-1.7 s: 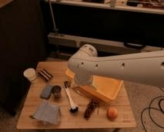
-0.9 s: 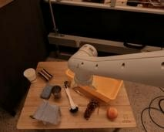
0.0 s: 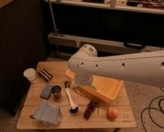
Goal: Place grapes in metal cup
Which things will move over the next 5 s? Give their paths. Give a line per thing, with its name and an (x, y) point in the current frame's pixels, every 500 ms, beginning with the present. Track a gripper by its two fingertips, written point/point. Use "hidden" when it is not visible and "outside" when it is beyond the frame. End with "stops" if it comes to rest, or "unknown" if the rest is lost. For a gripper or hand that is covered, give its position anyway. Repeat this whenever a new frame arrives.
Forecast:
bunch of dark red grapes: (91, 109) (91, 109) (91, 109) (91, 109) (91, 109) (91, 109) (91, 109) (91, 109) (91, 109) (90, 109) (87, 108)
robot's right gripper: (73, 86)/(94, 87) (73, 86)/(94, 87) (73, 86)/(94, 87) (73, 86)/(94, 87) (73, 86)/(94, 87) (81, 93)/(101, 98) (83, 96)/(101, 102) (83, 98)/(100, 105) (83, 100)/(100, 107) (84, 103)/(96, 107) (84, 106)/(87, 106)

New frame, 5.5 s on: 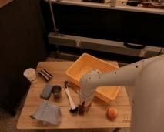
bunch of dark red grapes: (83, 106) (80, 93) (68, 84) (59, 82) (57, 84) (56, 86) (56, 87) (56, 87) (56, 88) (56, 89) (56, 90)
robot's right gripper: (82, 102)/(83, 103) (80, 93)/(81, 93) (66, 83)/(67, 83) (57, 80)/(58, 80) (55, 82)/(56, 82) (55, 82)/(56, 82) (56, 82)/(57, 82) (57, 82)/(59, 83) (57, 83)/(58, 83) (56, 84)/(57, 84) (52, 84)/(60, 85)

